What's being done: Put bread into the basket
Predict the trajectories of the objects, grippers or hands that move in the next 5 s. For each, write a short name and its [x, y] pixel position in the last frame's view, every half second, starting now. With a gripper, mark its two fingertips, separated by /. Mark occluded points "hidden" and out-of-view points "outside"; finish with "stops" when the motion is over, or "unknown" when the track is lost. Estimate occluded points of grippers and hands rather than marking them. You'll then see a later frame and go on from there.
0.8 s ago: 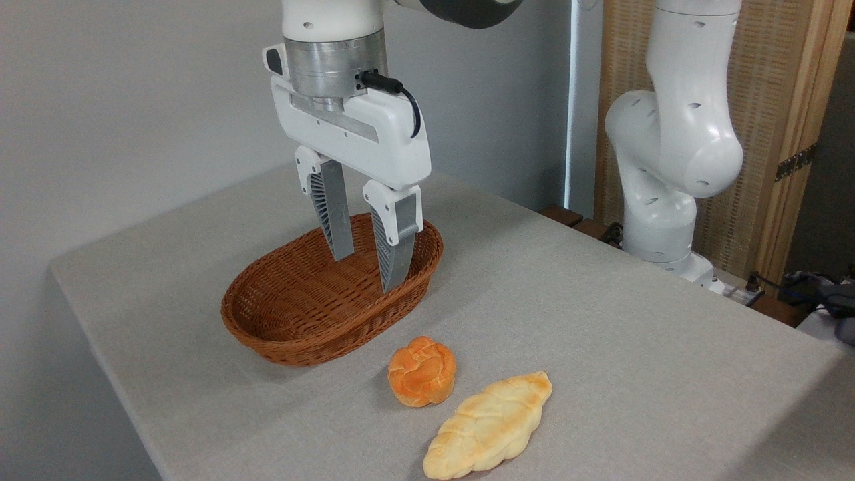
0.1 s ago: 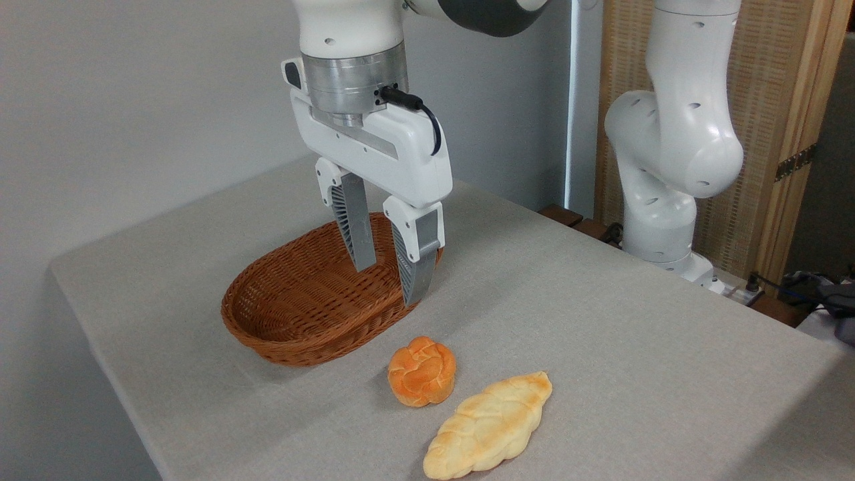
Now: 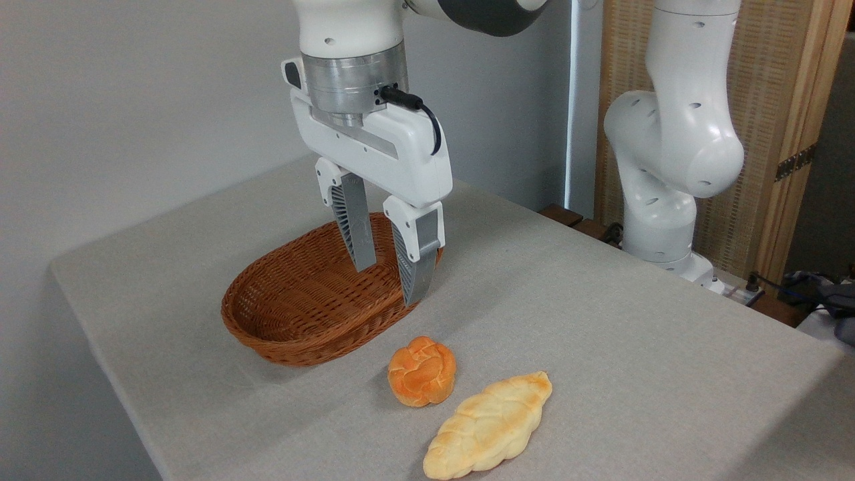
robot gripper: [365, 269]/[414, 303] [366, 271]/[414, 305] [369, 273]/[415, 307] [377, 274]/[413, 314] [407, 287]/[412, 338] [418, 322]/[402, 377] [429, 328]/[409, 381] [440, 333]/[415, 386] [444, 339]/[417, 391] [439, 346]/[410, 398] [435, 349]/[411, 395]

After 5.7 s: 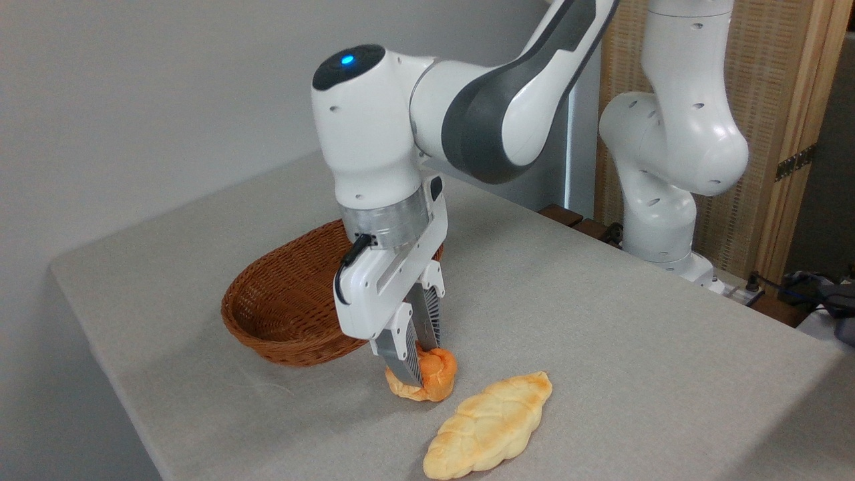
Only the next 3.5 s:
round orange bread roll: [421, 373] [394, 343] [355, 298] [330, 261] [330, 270] [333, 307] stops
robot gripper: [430, 353]/[414, 386] [397, 334]/[394, 354] [361, 287]/[361, 305] [335, 253]/[338, 266] [334, 262]/[338, 275] [324, 254]/[339, 284] [321, 269]/[349, 300] [327, 293]/[370, 323]

